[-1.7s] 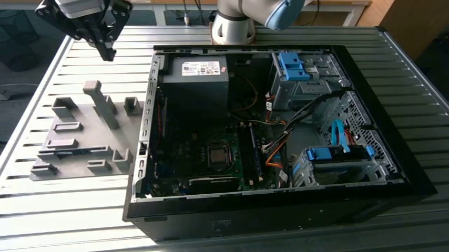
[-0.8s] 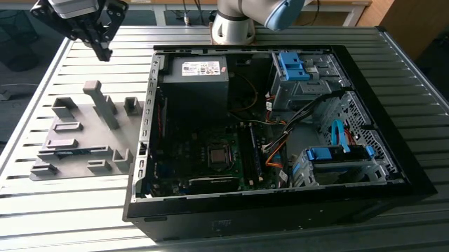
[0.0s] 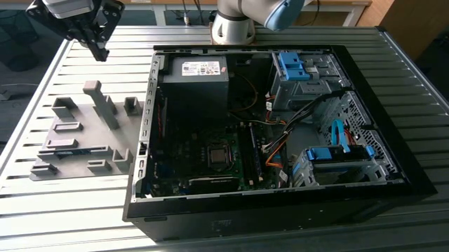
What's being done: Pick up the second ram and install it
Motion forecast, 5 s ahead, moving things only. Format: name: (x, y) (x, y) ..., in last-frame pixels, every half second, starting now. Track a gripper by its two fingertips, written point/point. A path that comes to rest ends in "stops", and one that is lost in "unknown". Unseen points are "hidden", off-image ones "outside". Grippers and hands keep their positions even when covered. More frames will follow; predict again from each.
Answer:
gripper: (104, 67)/(103, 67) (102, 67)/(101, 67) (100, 67)/(99, 67) (95, 68)/(95, 68) (89, 68)/(89, 68) (85, 72)/(85, 72) (81, 77)/(81, 77) (77, 79)/(76, 79) (69, 80)/(69, 80) (62, 82)/(61, 82) (52, 87)/(52, 87)

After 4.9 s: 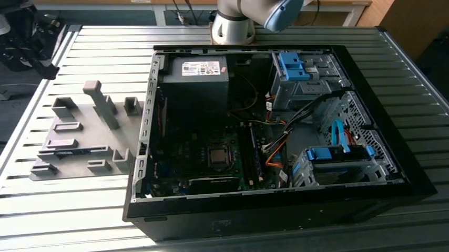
gripper: (54, 86)/(54, 86) (49, 88)/(48, 88) (49, 88)/(48, 88) (49, 88)/(48, 88) (48, 87)/(48, 88) (48, 88)/(48, 88) (48, 88)/(47, 88) (47, 88)/(47, 88) stops

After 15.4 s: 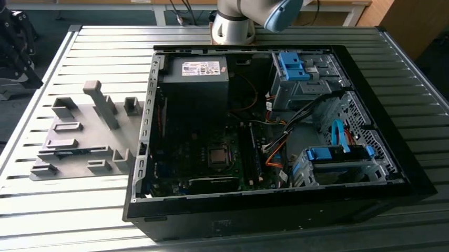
gripper: (37, 97)/(37, 97) (37, 97)/(36, 98) (39, 96)/(35, 105) (40, 99)/(35, 111) (43, 103)/(37, 115) (46, 105)/(39, 119) (47, 105)/(40, 121) (47, 109)/(40, 125) stops

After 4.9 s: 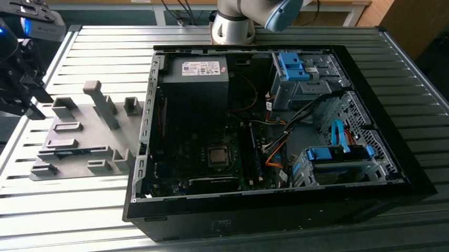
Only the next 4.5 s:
gripper: (48, 111)/(41, 127) (49, 112)/(42, 128) (50, 113)/(43, 129) (51, 114)/(44, 130) (51, 118)/(44, 133) (51, 121)/(45, 136) (53, 124)/(46, 139) (54, 124)/(47, 140) (56, 128)/(49, 144) (58, 133)/(51, 148)

